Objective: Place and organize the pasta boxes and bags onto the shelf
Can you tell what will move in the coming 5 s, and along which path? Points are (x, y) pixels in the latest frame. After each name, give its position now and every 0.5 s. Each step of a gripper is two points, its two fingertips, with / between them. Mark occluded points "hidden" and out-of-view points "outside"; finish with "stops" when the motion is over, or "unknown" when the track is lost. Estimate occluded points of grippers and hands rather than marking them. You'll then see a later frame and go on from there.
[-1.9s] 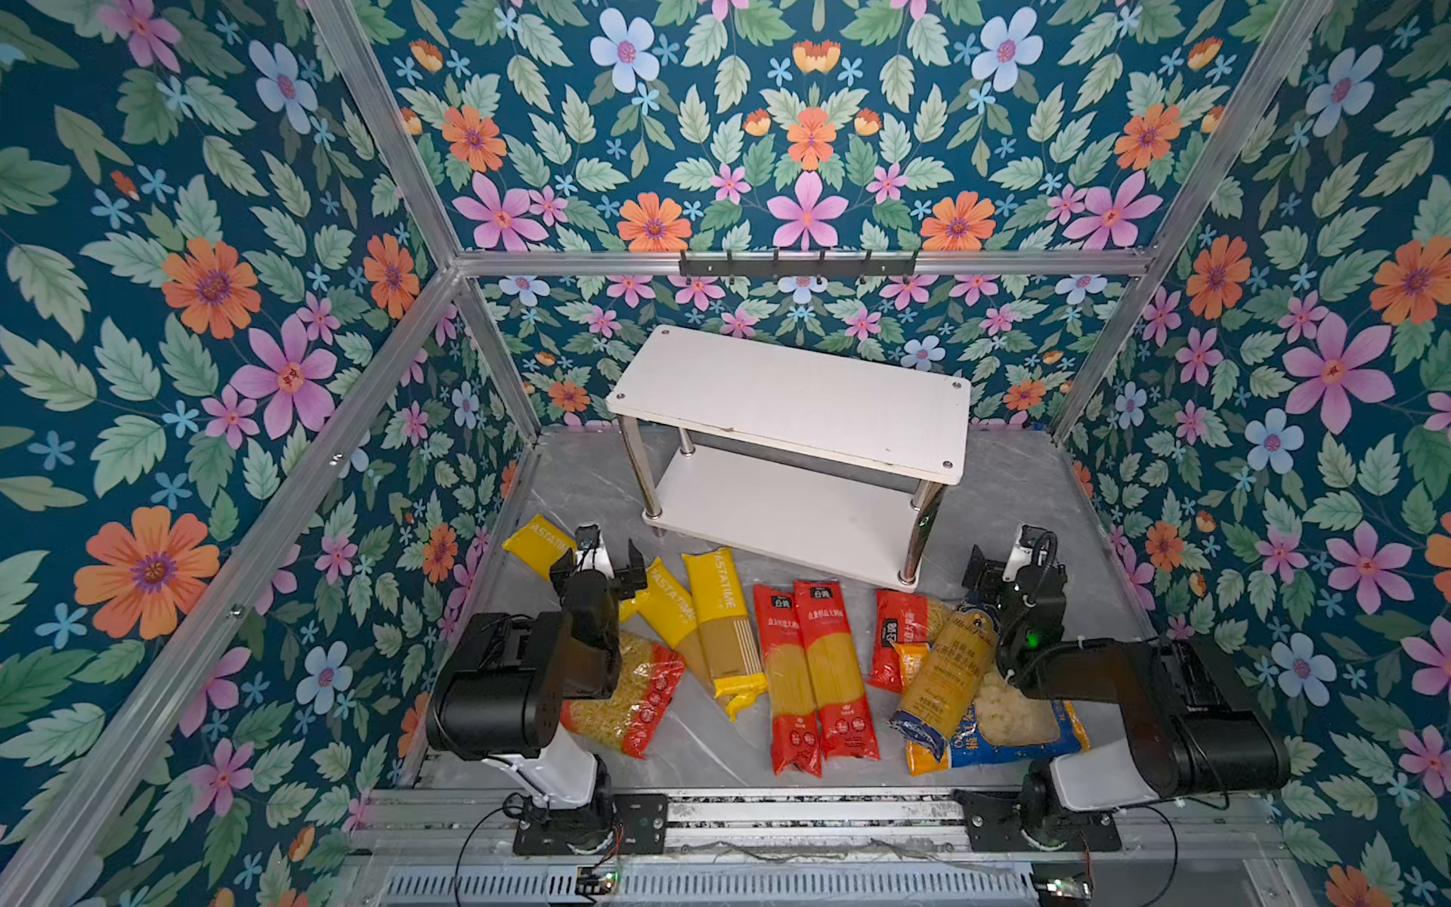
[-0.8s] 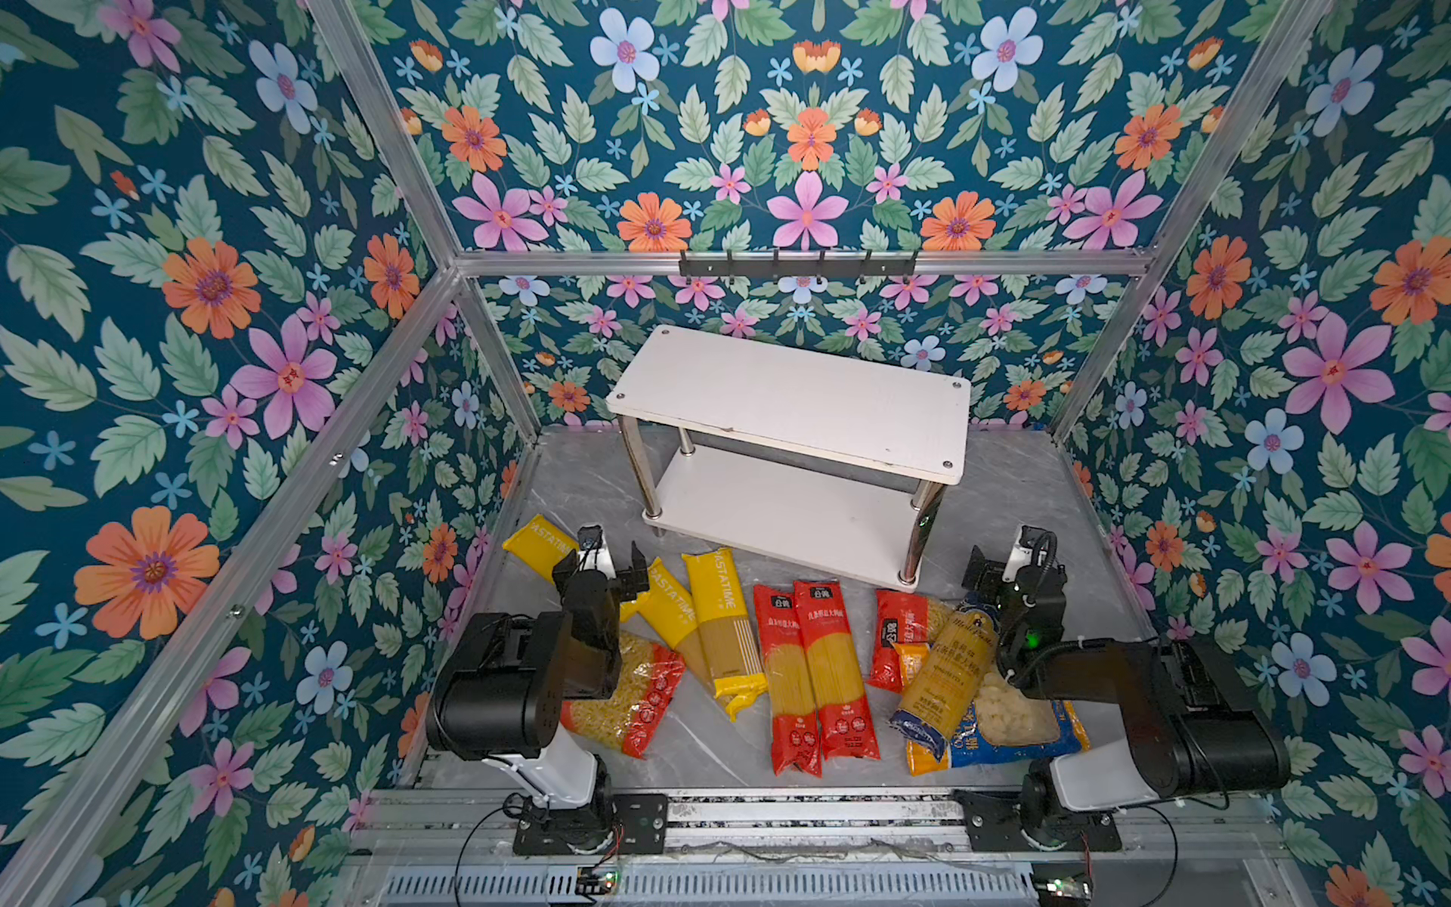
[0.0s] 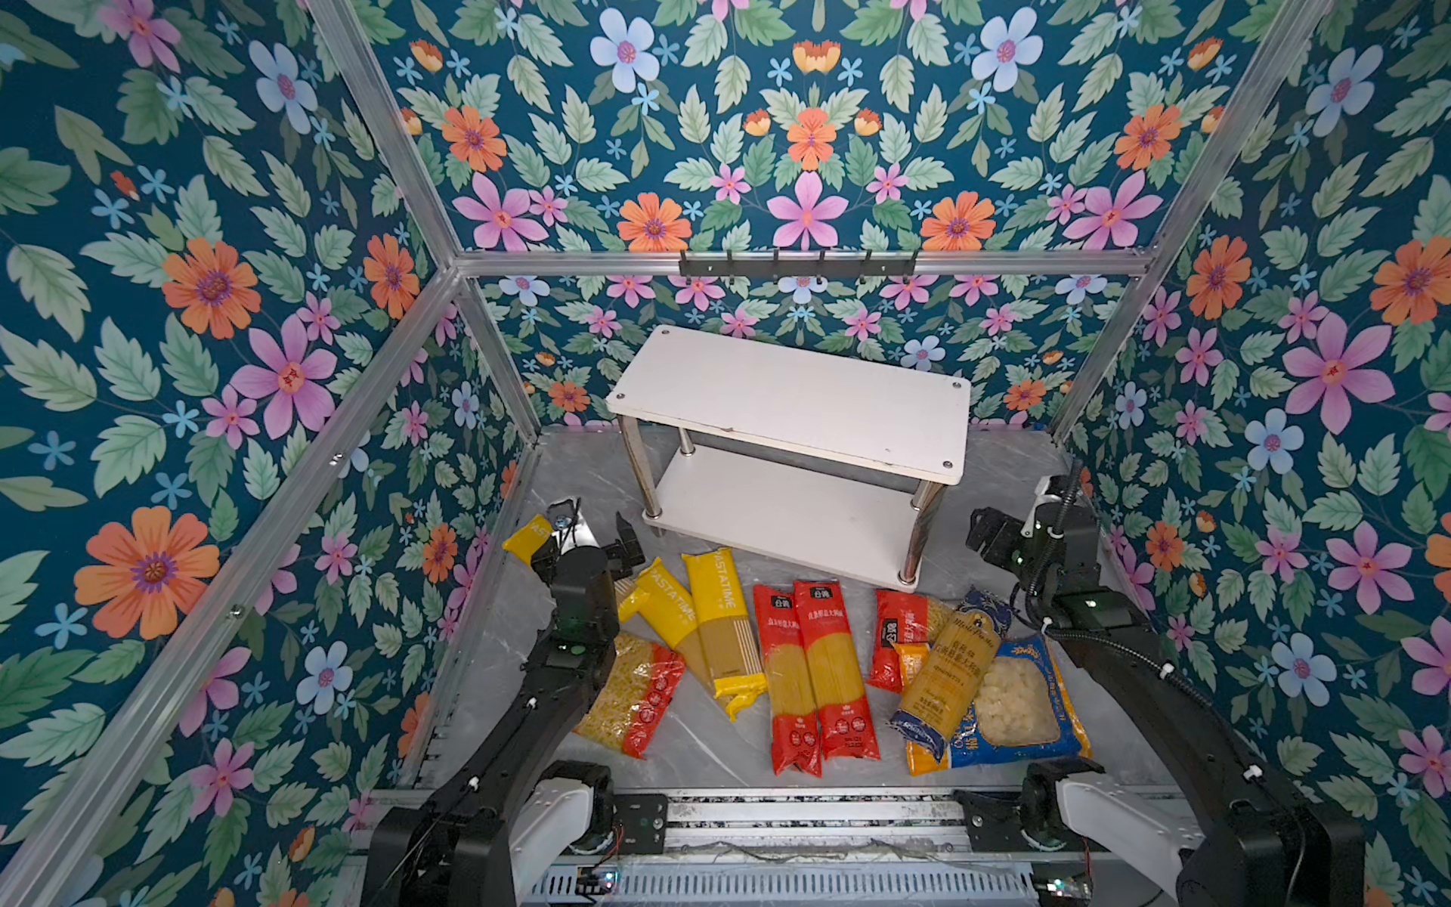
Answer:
red spaghetti bag: (787, 676) (787, 676) (787, 676) (787, 676) (787, 676) (782, 678) (769, 667) (778, 619) (789, 579) (793, 555) (798, 499)
robot's left gripper: (558, 535)/(617, 516) (654, 551)/(687, 542) (734, 622)/(763, 616) (761, 619)/(790, 613) (758, 631)/(787, 627) (767, 632)/(779, 631) (767, 610)/(771, 610) (786, 569)/(789, 571) (792, 528)/(794, 530) (794, 500)/(796, 502) (754, 468)/(776, 471)
robot's right gripper: (974, 514)/(1023, 535) (875, 600)/(906, 613) (813, 650)/(839, 654) (801, 651)/(826, 655) (810, 656)/(835, 661) (813, 654)/(837, 659) (819, 636)/(842, 640) (800, 623)/(825, 613) (802, 602)/(812, 586) (793, 574)/(798, 563) (794, 513)/(797, 512)

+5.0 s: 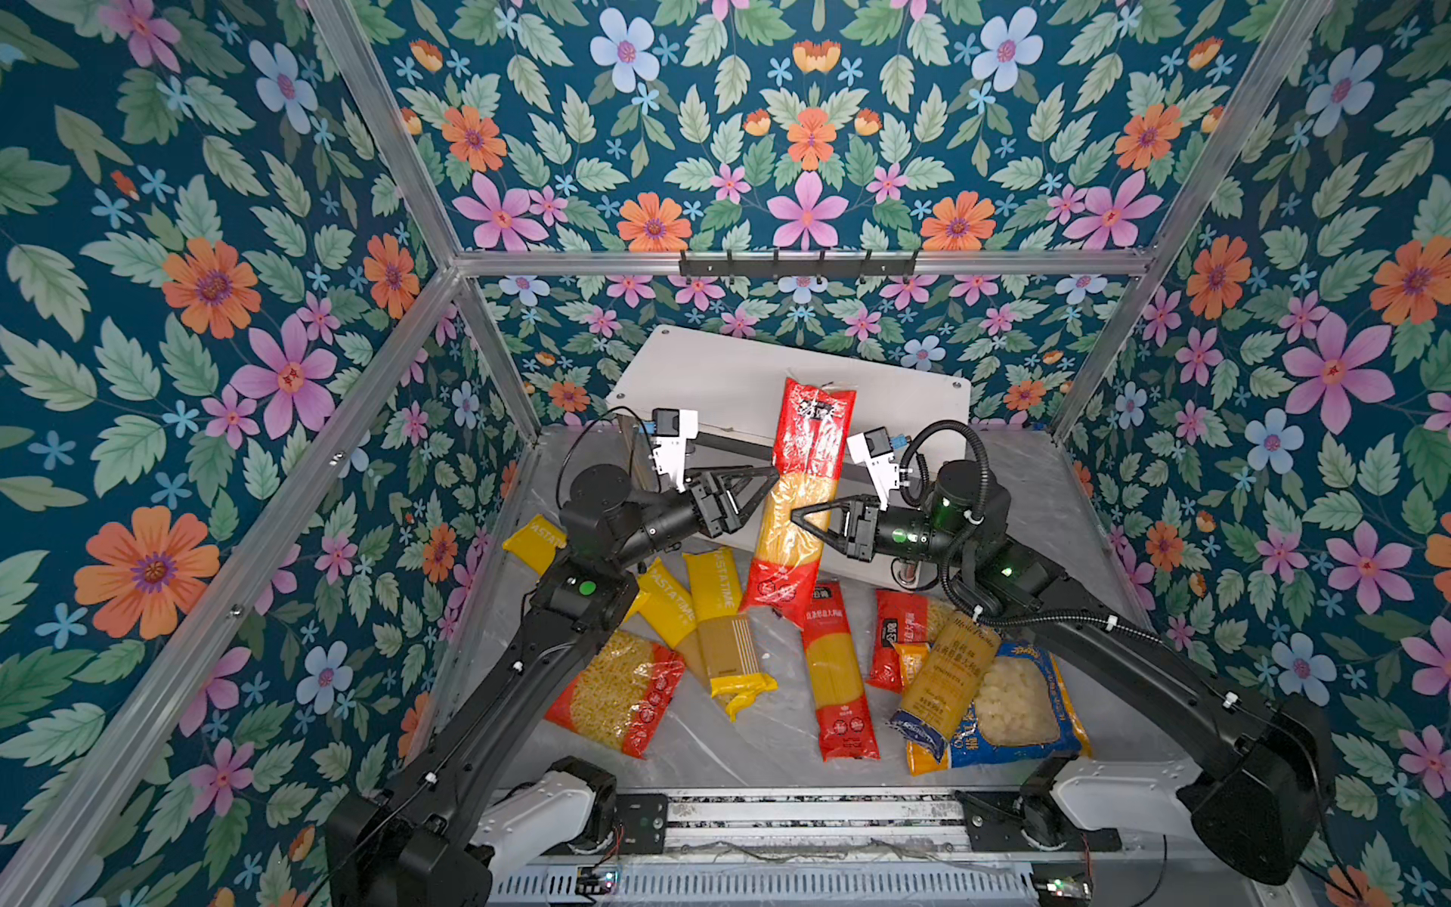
red spaghetti bag: (798, 499) (794, 431) (782, 417) (750, 414) (682, 395) (649, 380) (653, 375) stops
robot's left gripper: (754, 468)/(776, 471) (728, 528)/(742, 511) (738, 481)/(743, 467) (737, 462)/(737, 461) (648, 426)/(649, 421) (631, 405)/(631, 400) (586, 438)/(583, 399) (620, 420)/(620, 402) (618, 408)/(618, 404) (613, 423)/(612, 397) (617, 528)/(631, 501)
robot's right gripper: (794, 513)/(797, 512) (790, 433)/(793, 436) (777, 413)/(780, 419) (771, 406)/(777, 426) (793, 421)/(801, 442) (782, 493)/(798, 503) (774, 533)/(792, 541) (774, 536)/(793, 545) (777, 537)/(796, 546) (777, 541)/(797, 549) (821, 621)/(842, 627)

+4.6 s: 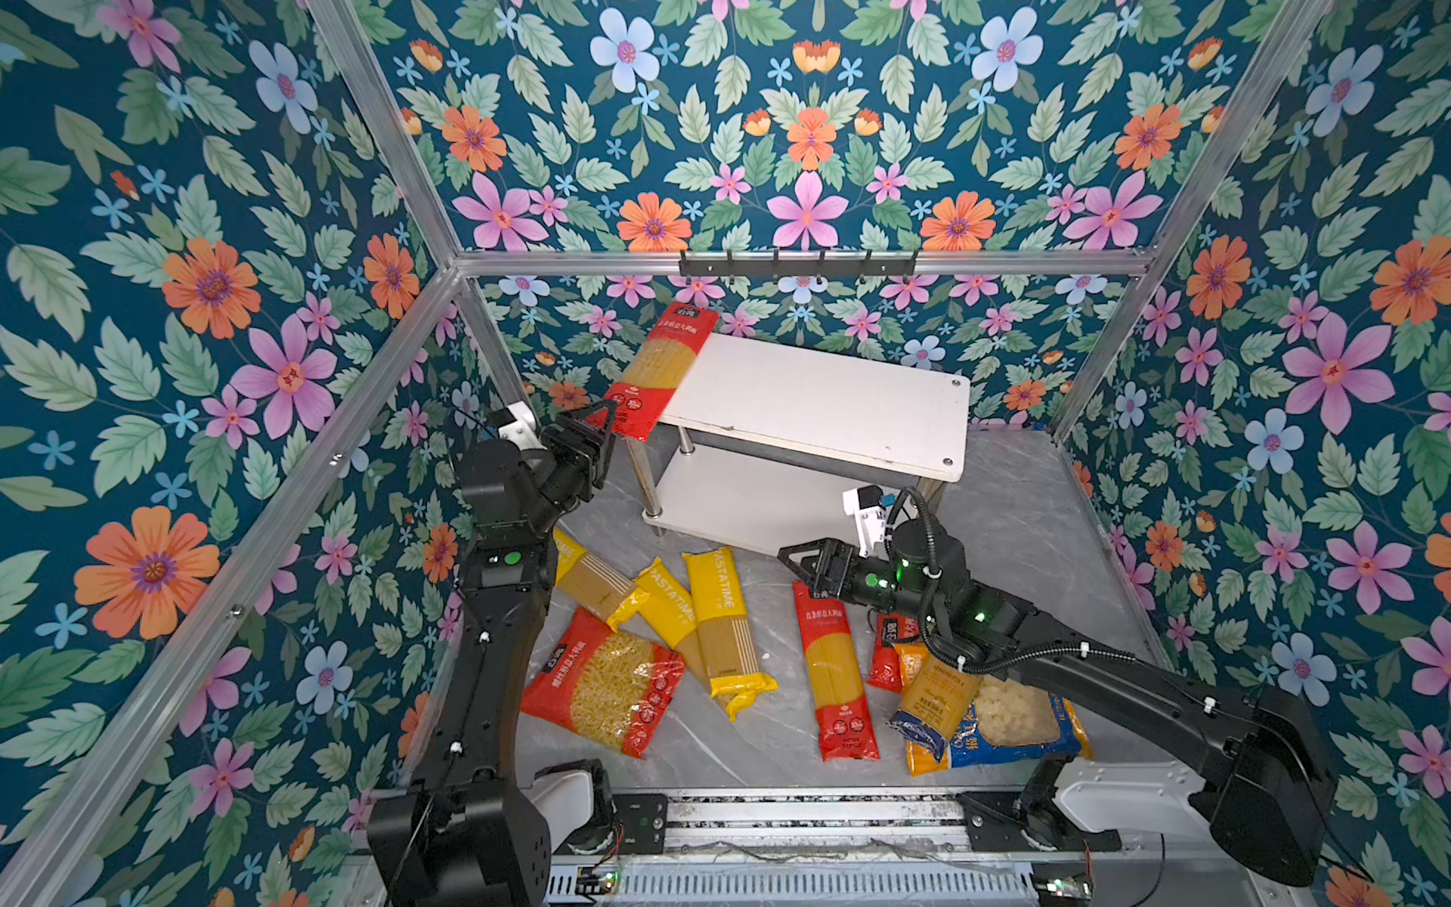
red spaghetti bag: (832, 667) (831, 667) (830, 667) (826, 664) (816, 659) (811, 640) (803, 607) (793, 590) (796, 567) (802, 522) (808, 448)
robot's left gripper: (612, 432)/(613, 402) (626, 551)/(643, 525) (701, 609)/(731, 595) (749, 602)/(780, 597) (750, 600)/(780, 600) (750, 606)/(779, 612) (768, 573)/(790, 585) (788, 539)/(791, 543) (805, 505)/(808, 511) (782, 466)/(792, 476) (720, 514)/(734, 510)
robot's right gripper: (781, 552)/(802, 561) (830, 631)/(851, 637) (841, 646)/(866, 651) (832, 649)/(839, 650) (808, 656)/(810, 656) (810, 631)/(811, 630) (810, 599)/(810, 598) (810, 588)/(813, 583) (797, 612)/(808, 590) (787, 584)/(790, 577) (782, 475)/(788, 472)

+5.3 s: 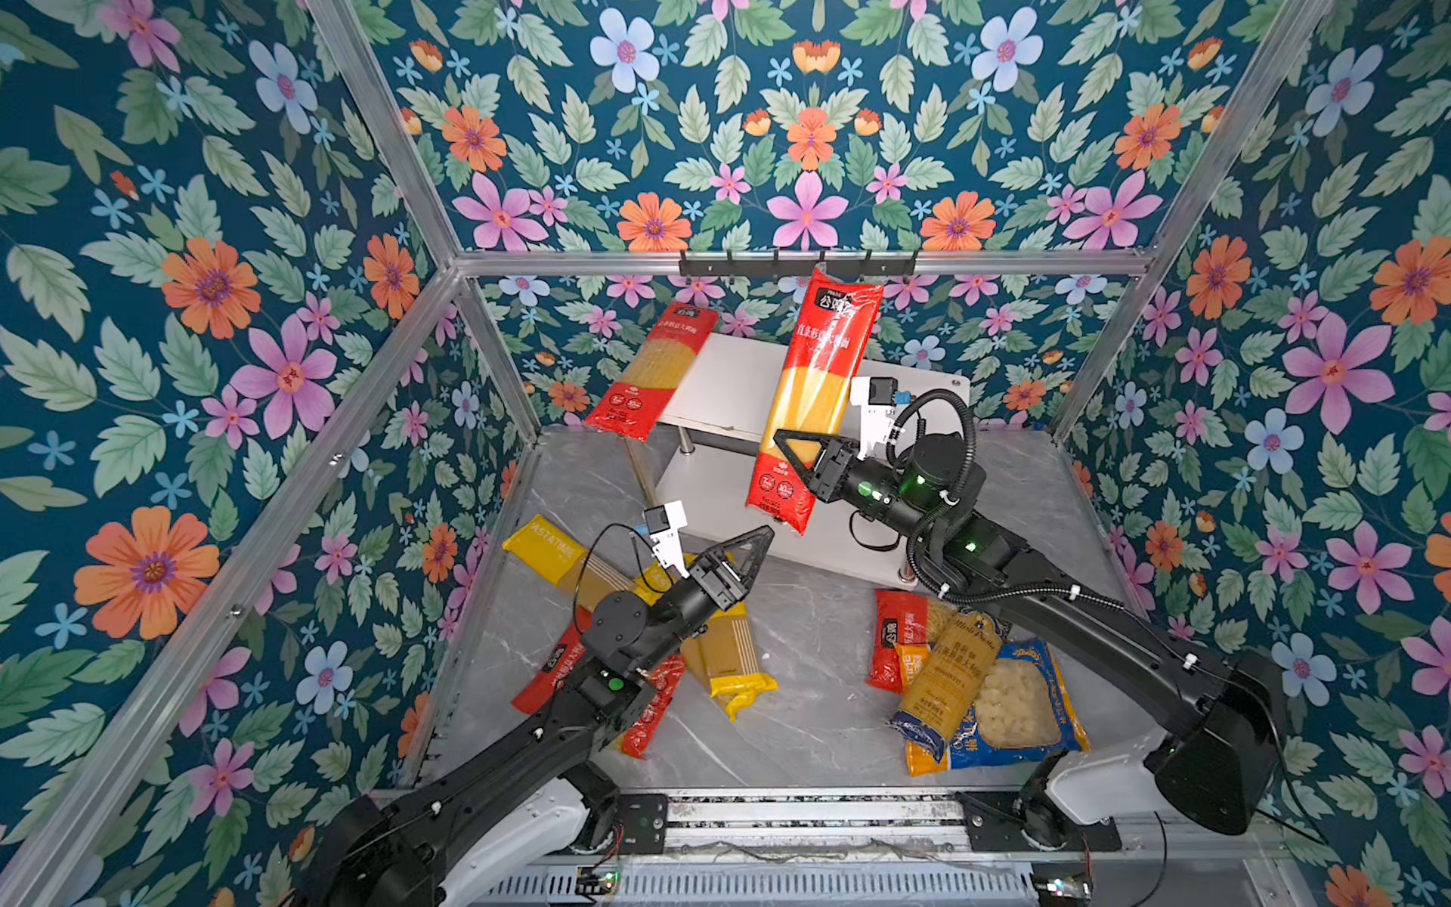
red spaghetti bag: (814, 401) (804, 401) (796, 411) (777, 423) (737, 412) (705, 393) stops
robot's left gripper: (758, 534)/(769, 529) (766, 505)/(768, 498) (757, 490)/(757, 488) (747, 486)/(747, 485) (700, 450)/(701, 448) (694, 441)/(695, 439) (684, 429)/(684, 428) (677, 448)/(686, 429) (721, 528)/(740, 515) (773, 578)/(803, 575) (822, 595)/(855, 598)
robot's right gripper: (779, 433)/(786, 433) (764, 429)/(769, 432) (760, 429)/(765, 433) (766, 435)/(778, 445) (801, 465)/(817, 473) (806, 489)/(822, 497) (804, 493)/(821, 502) (804, 500)/(821, 509) (814, 529)/(835, 538) (881, 603)/(913, 616) (953, 631)/(989, 653)

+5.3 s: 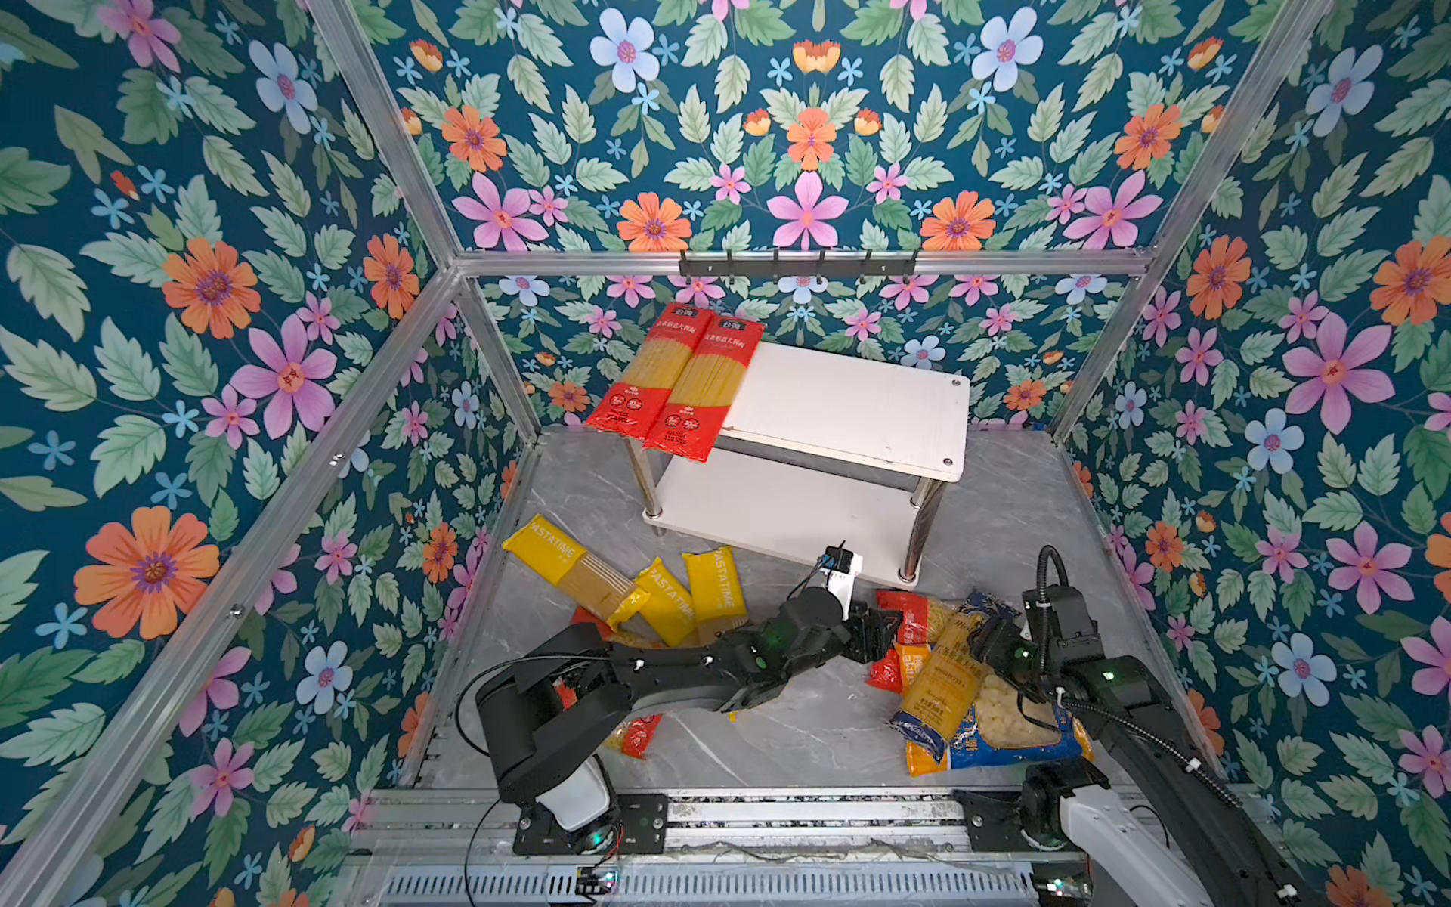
blue and gold spaghetti bag: (952, 673) (949, 673) (955, 660) (965, 640) (978, 615) (998, 536) (945, 482) (887, 458) (878, 455) (869, 455) (837, 444)
robot's left gripper: (866, 604)/(899, 613) (890, 623)/(922, 635) (902, 640)/(926, 649) (904, 628)/(927, 636) (882, 589)/(907, 600) (841, 566)/(870, 580) (851, 580)/(875, 596) (840, 551)/(856, 556) (830, 531)/(839, 529) (833, 523)/(835, 523) (792, 493)/(795, 490)
robot's right gripper: (968, 640)/(1000, 664) (951, 635)/(977, 657) (946, 633)/(971, 656) (949, 634)/(954, 637) (985, 578)/(990, 581) (1024, 508)/(1029, 509) (942, 456)/(945, 456) (897, 424)/(900, 425) (891, 424)/(893, 425) (891, 421)/(894, 424) (899, 434)/(906, 443)

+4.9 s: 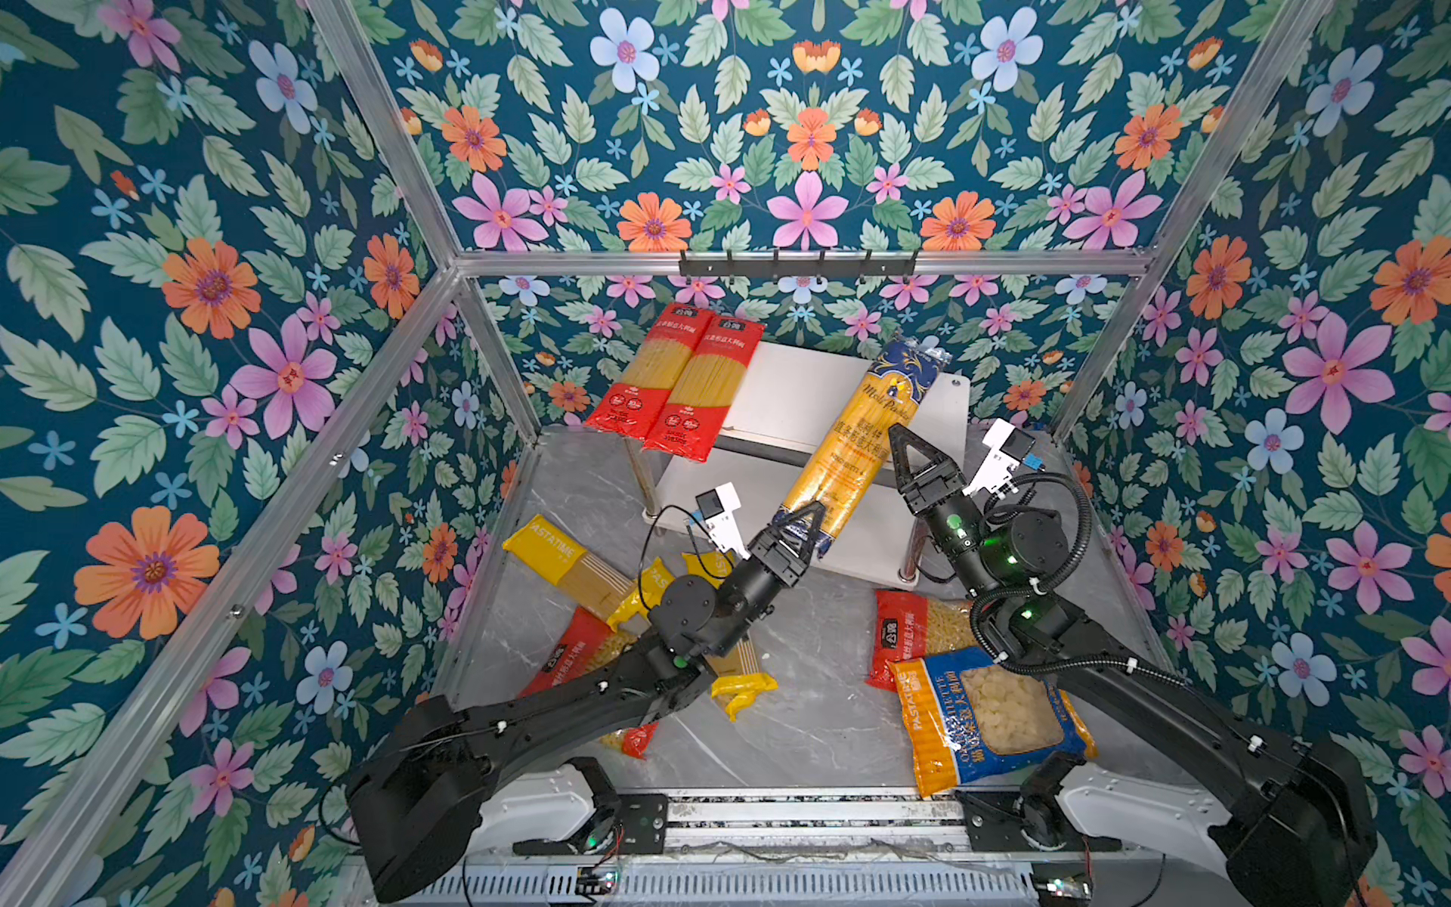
blue and gold spaghetti bag: (857, 453) (782, 417) (764, 401) stops
yellow spaghetti bag: (723, 624) (723, 624) (723, 624) (723, 624) (723, 624) (723, 624) (723, 624) (723, 624) (723, 624) (745, 634) (778, 671)
robot's left gripper: (815, 505)/(818, 503) (756, 463)/(759, 457) (742, 451)/(746, 434) (743, 442)/(745, 434) (737, 452)/(741, 424) (763, 545)/(785, 530) (758, 594)/(786, 585) (724, 606)/(758, 597) (685, 628)/(717, 612) (689, 627)/(720, 612) (704, 628)/(734, 614)
robot's right gripper: (893, 427)/(900, 436) (904, 458)/(912, 467) (908, 469)/(916, 478) (898, 475)/(908, 484) (893, 486)/(903, 494) (838, 525)/(855, 531) (792, 590)/(816, 594) (760, 629)/(786, 633) (733, 643)/(756, 646) (760, 655)/(764, 656) (791, 691)/(809, 695)

